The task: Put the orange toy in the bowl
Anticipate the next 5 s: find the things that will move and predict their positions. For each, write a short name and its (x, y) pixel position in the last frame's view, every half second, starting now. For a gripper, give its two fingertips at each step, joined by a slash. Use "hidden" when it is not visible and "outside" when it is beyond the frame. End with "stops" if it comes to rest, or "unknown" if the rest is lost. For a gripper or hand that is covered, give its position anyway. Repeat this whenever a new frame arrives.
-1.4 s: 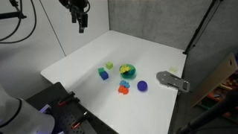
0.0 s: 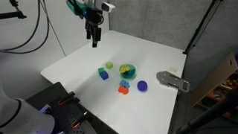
gripper: (94, 48)/(89, 40) (104, 57)/(98, 50) (110, 66)/(105, 59) (113, 79)/(110, 72) (114, 80)/(110, 73) (117, 83)/(113, 75) (118, 87)/(115, 78) (120, 90)/(116, 81) (122, 91)/(118, 83) (123, 91)/(119, 84) (124, 93)/(119, 85)

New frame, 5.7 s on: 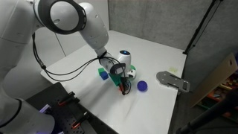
orange toy: (123, 89) (125, 82) (128, 73) (129, 69) (130, 67) stops
gripper: (124, 91)/(121, 87) (126, 85)/(123, 82) (131, 76)/(128, 73) (131, 71)/(129, 69) (132, 70)/(130, 67) (133, 69)/(131, 66) (132, 69)/(130, 66) (132, 69)/(129, 66) (132, 70)/(128, 64) (133, 66)/(128, 60) (132, 64)/(126, 58)

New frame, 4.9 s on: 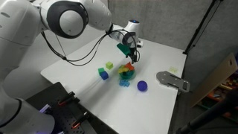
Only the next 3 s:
gripper: (132, 64)/(127, 58) (129, 64)/(123, 58) (125, 63)/(119, 58) (120, 61)/(113, 56) (116, 55)/(109, 50) (113, 47)/(105, 42) (109, 40)/(100, 34)

